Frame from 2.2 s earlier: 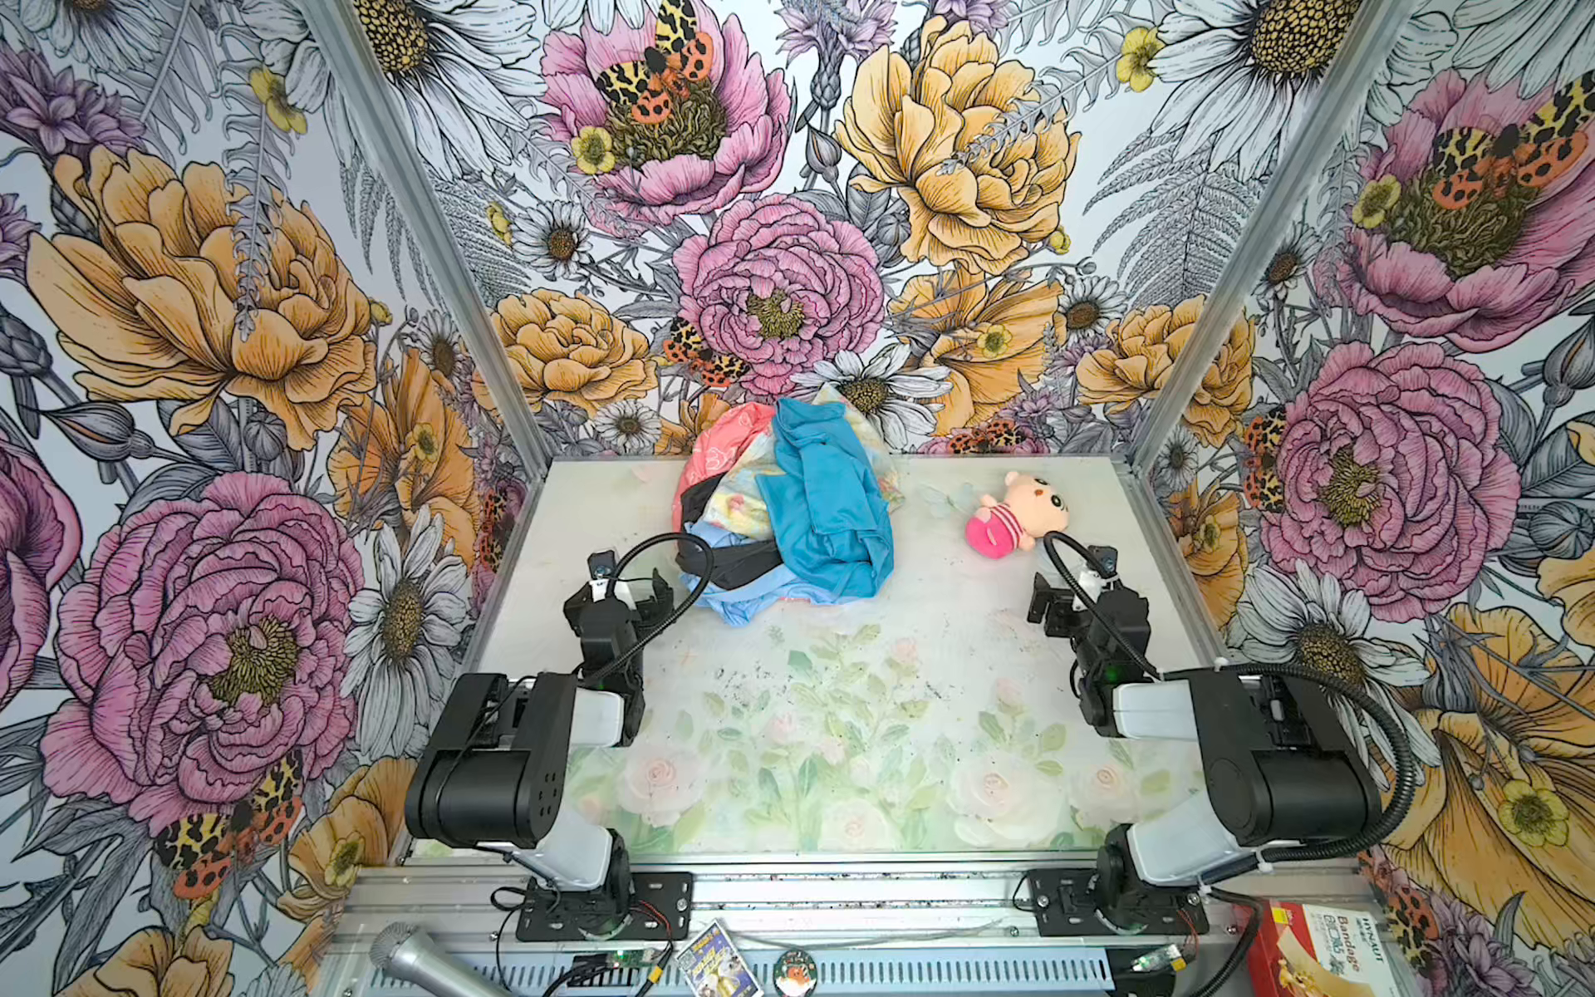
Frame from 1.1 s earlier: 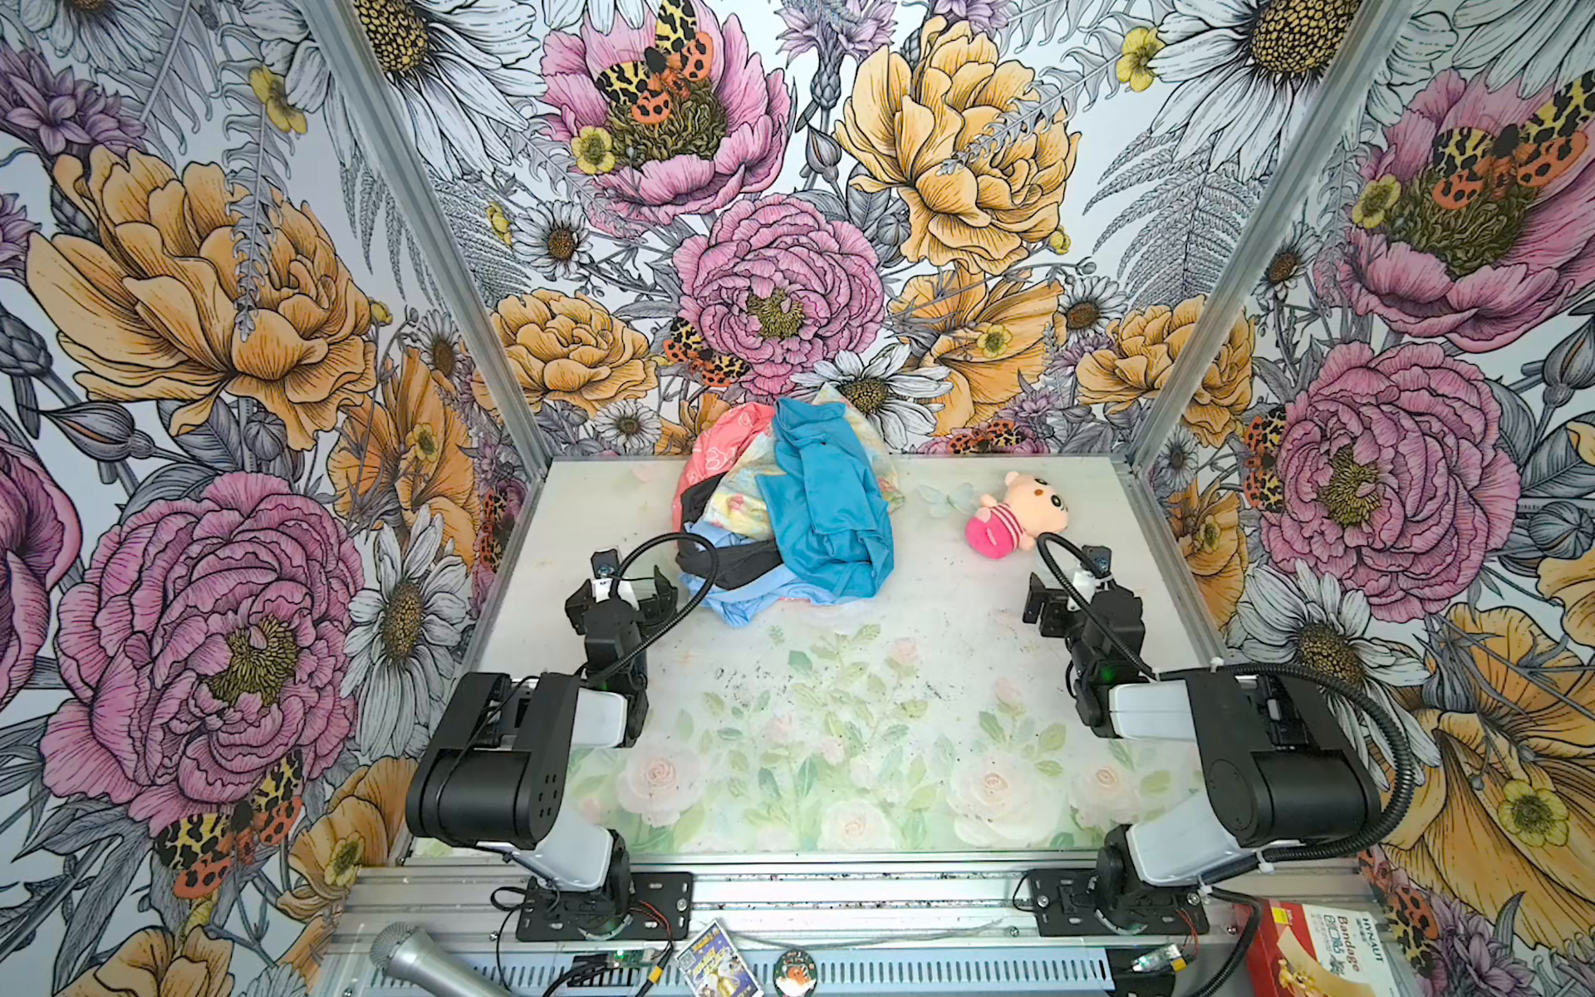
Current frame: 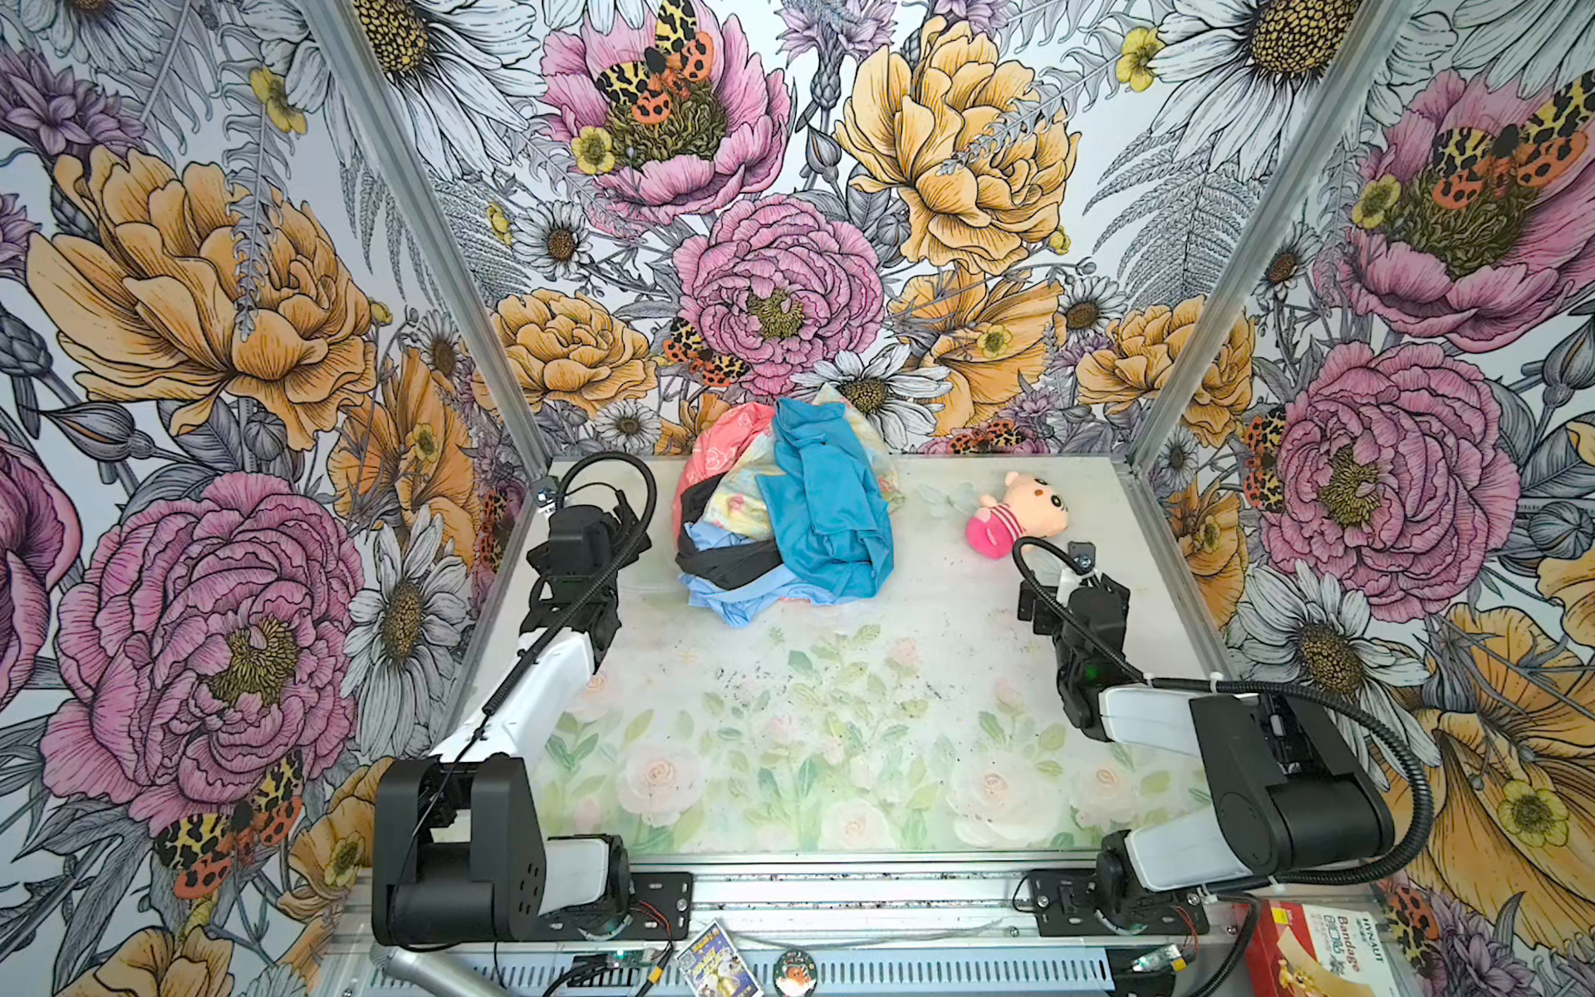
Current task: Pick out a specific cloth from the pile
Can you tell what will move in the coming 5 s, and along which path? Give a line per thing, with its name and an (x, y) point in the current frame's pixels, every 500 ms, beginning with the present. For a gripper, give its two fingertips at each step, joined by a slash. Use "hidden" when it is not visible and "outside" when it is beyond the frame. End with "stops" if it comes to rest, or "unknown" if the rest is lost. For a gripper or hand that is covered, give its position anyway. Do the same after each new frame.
light blue shirt: (753, 571) (753, 571) (753, 571) (753, 571) (753, 571) (753, 571) (749, 567) (735, 553) (701, 506) (699, 464) (717, 472)
dark grey cloth: (725, 543) (725, 543) (725, 543) (725, 543) (725, 543) (725, 543) (729, 527) (739, 497) (755, 500) (763, 514) (761, 523)
robot's left gripper: (562, 539)/(622, 510) (617, 612)/(667, 575) (685, 653)/(712, 633) (689, 624)/(705, 601) (697, 615)/(705, 594) (701, 592)/(703, 585) (695, 560)/(696, 559) (687, 493)/(687, 492) (686, 393)/(687, 393) (687, 280)/(688, 280) (740, 299)/(740, 298)
robot's right gripper: (1034, 574)/(1100, 578) (1004, 557)/(1071, 557) (934, 574)/(988, 562) (925, 581)/(977, 565) (910, 589)/(959, 570) (903, 595)/(951, 574) (904, 599)/(953, 577) (902, 591)/(953, 569) (904, 585)/(955, 563) (903, 564)/(957, 542) (881, 552)/(934, 526)

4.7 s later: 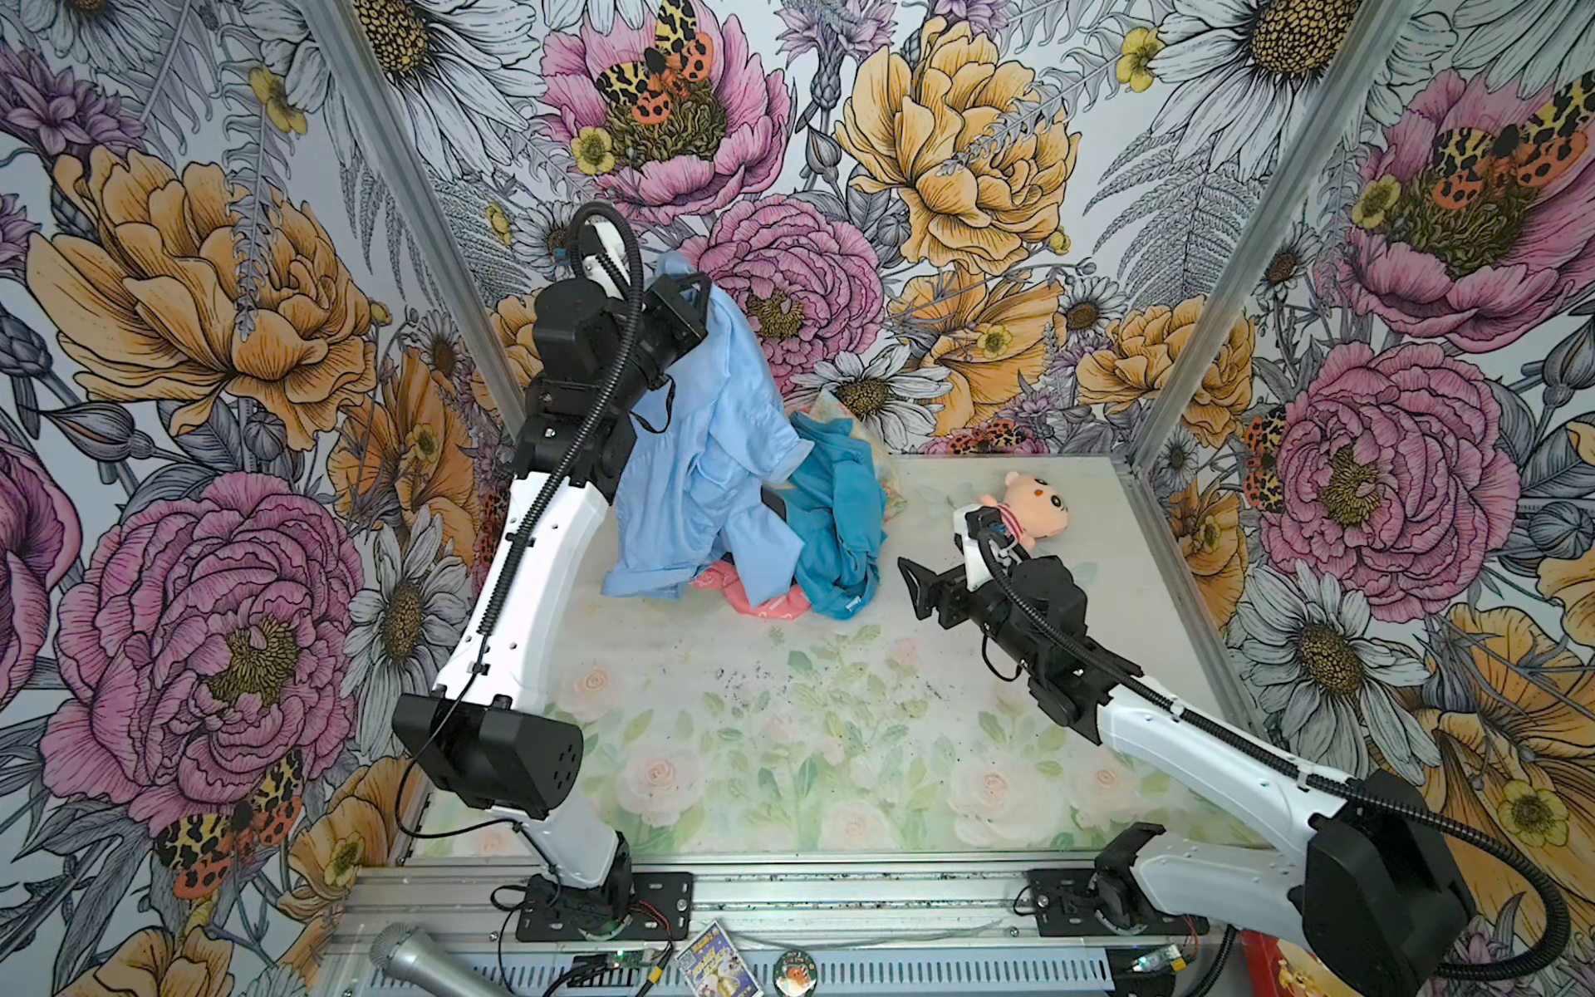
light blue shirt: (705, 456) (723, 480) (740, 490) (734, 508) (751, 489) (789, 472) (859, 449) (1017, 456) (1118, 489) (1124, 536) (1109, 579)
dark grey cloth: (763, 516) (760, 527) hidden hidden (710, 538) (706, 568) (731, 576) stops
robot's left gripper: (705, 278)/(706, 278) (758, 306)/(758, 305) (805, 320)/(805, 319) (803, 358)/(804, 358) (717, 387)/(718, 387) (708, 438)/(716, 433) (732, 472)/(750, 465) (749, 491)/(768, 486) (754, 499)/(774, 494) (763, 515)/(782, 510) (760, 522)/(779, 517)
robot's right gripper: (900, 561)/(953, 538) (854, 544)/(907, 513) (781, 521)/(832, 489) (746, 493)/(753, 490) (775, 462)/(776, 462) (825, 414)/(827, 414) (915, 377)/(916, 377) (1081, 377)/(1083, 378) (1194, 402)/(1197, 402) (1188, 476)/(1190, 477) (1141, 512)/(1142, 513)

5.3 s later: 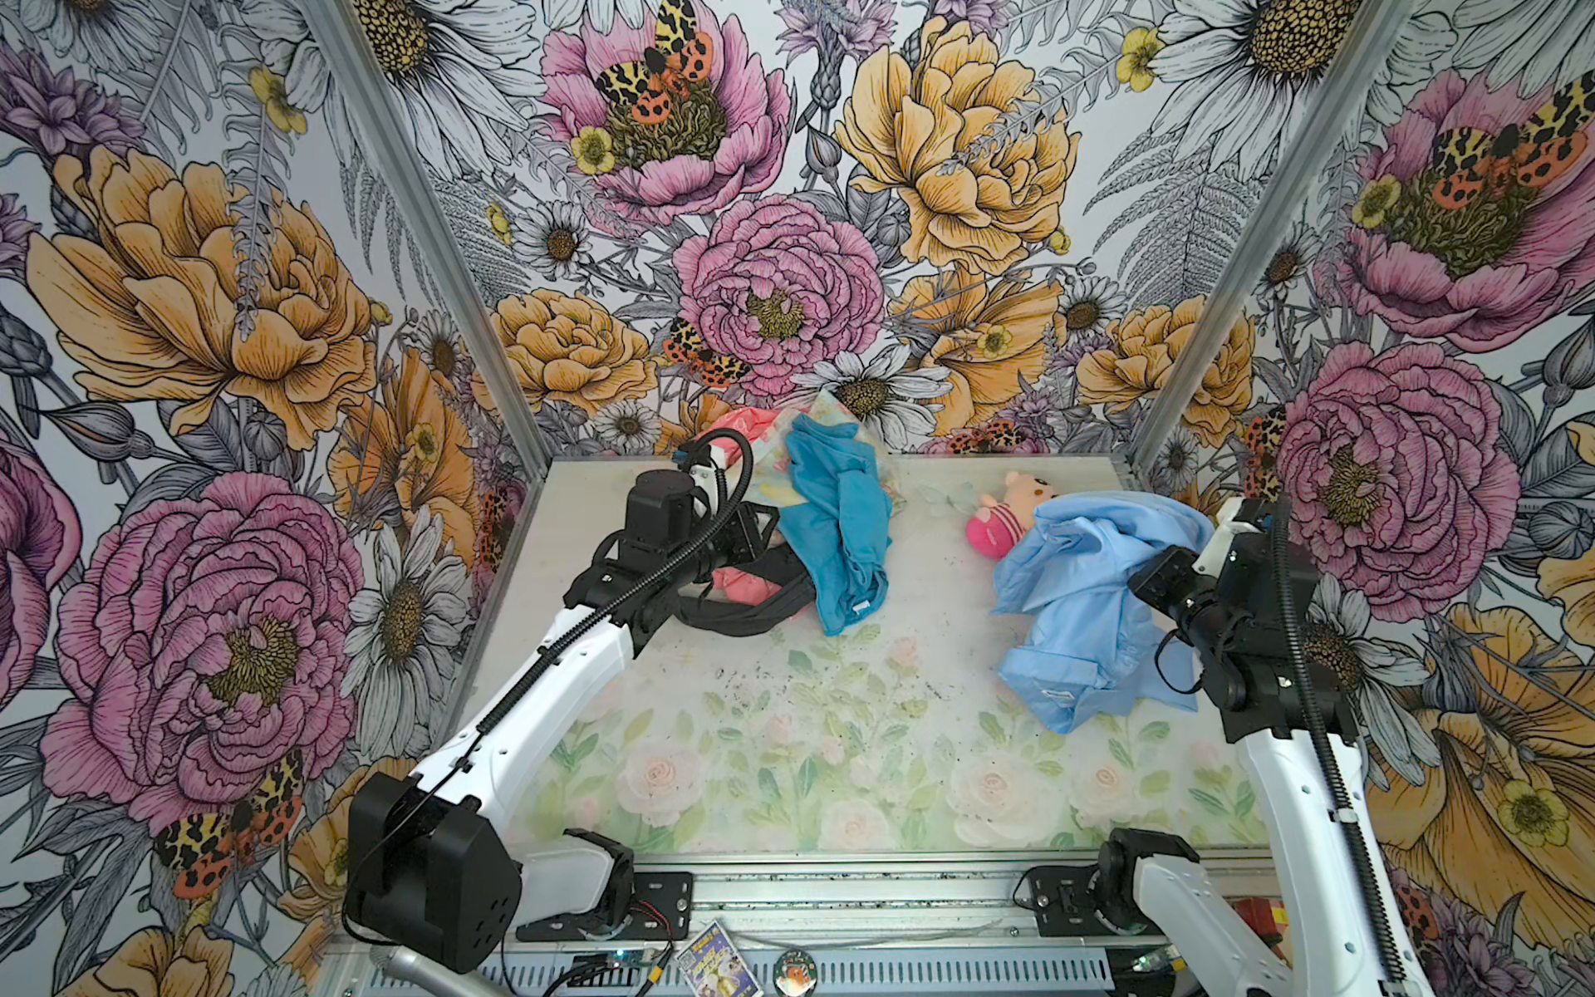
light blue shirt: (1099, 603) (1101, 638) (1086, 650) stops
robot's left gripper: (758, 518)/(778, 514) (756, 505)/(777, 502) (754, 520)/(775, 517) (741, 520)/(762, 517) (727, 515)/(749, 511) (711, 516)/(736, 510) (693, 519)/(733, 510) (666, 525)/(726, 512) (622, 539)/(688, 529) (580, 563)/(644, 550) (580, 570)/(643, 556)
robot's right gripper: (1152, 550)/(1154, 552) (1163, 607)/(1165, 609) (1144, 652)/(1146, 653) (1124, 673)/(1126, 674) (1109, 663)/(1127, 672) (1101, 639)/(1138, 659) (1117, 579)/(1169, 608) (1101, 513)/(1176, 534) (1088, 528)/(1163, 540) (1071, 558)/(1140, 571) (1068, 561)/(1134, 574)

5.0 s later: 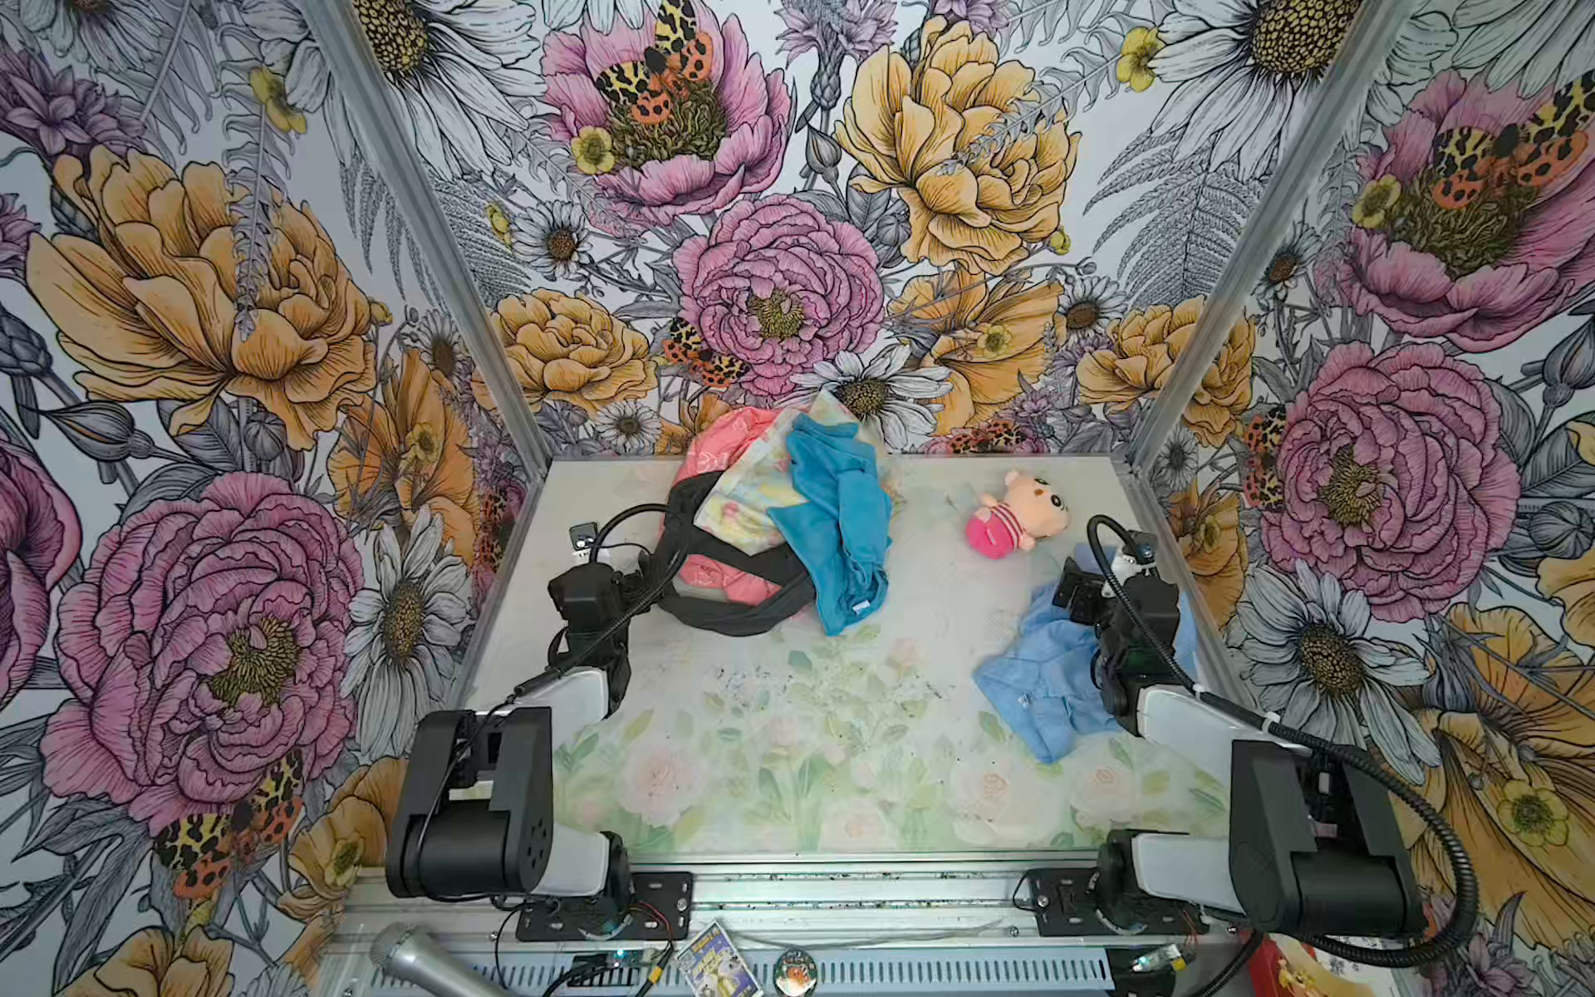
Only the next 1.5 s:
robot's right gripper: (1069, 561)/(1134, 573) (1060, 576)/(1125, 588) (1036, 580)/(1101, 585) (1042, 574)/(1106, 579)

